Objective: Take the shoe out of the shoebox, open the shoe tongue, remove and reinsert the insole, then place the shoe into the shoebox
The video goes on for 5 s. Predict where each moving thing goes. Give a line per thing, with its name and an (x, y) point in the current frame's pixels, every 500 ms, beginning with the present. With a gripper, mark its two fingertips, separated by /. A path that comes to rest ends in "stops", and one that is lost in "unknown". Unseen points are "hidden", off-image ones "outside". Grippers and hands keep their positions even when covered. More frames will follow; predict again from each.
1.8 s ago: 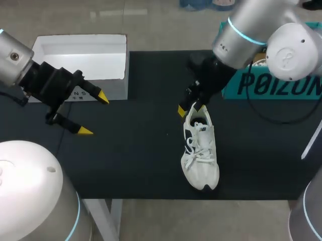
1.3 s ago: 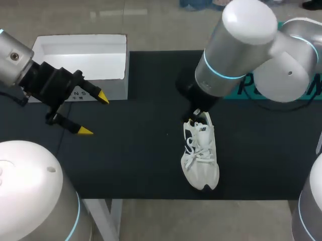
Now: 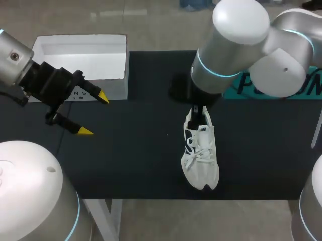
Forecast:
white sneaker: (200, 149) (200, 149) (200, 149) (200, 149) (200, 149) (200, 149) (200, 149) (200, 150) (200, 140) (204, 118) (213, 102)
robot's right gripper: (190, 127)/(192, 102) (196, 127)/(194, 100) (199, 115)/(197, 101) (205, 118)/(201, 94) (205, 116)/(202, 93) (202, 118)/(199, 96) (200, 113)/(199, 102) (199, 109)/(199, 107) (193, 103)/(193, 101) (200, 62)/(200, 59) (224, 33)/(224, 31)

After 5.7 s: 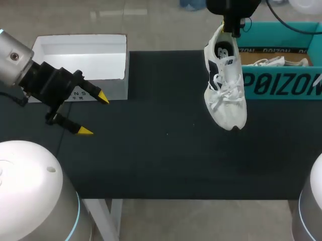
white sneaker: (225, 79) (229, 65) (231, 51) (231, 36) (244, 24) (266, 21) (266, 28) (267, 35) (270, 39) (274, 43) (277, 47)
robot's right gripper: (225, 32)/(225, 30) (237, 22)/(238, 20) (261, 11)/(263, 9) (264, 8)/(266, 8) outside (310, 8)/(312, 8) (306, 15)/(308, 15) (306, 26)/(308, 26) (312, 26)/(314, 27) (313, 31)/(315, 31) (314, 36)/(315, 36)

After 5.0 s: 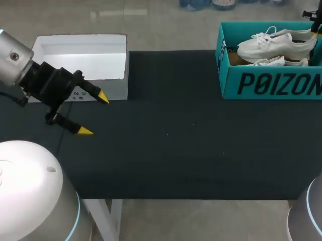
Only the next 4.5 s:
white sneaker: (277, 47) (275, 51) (274, 53) stops
robot's left gripper: (106, 105)/(91, 133) (106, 105)/(91, 133) (106, 105)/(91, 133) (106, 105)/(91, 133) (106, 105)/(91, 133) (106, 106)/(91, 133) (106, 106)/(91, 133) (106, 105)/(92, 132) (116, 118)/(99, 141) (112, 103)/(98, 126)
robot's right gripper: (314, 36)/(315, 36) (312, 44)/(314, 45) (309, 48)/(311, 48) (306, 48)/(311, 50) (299, 41)/(319, 48) (301, 30)/outside stops

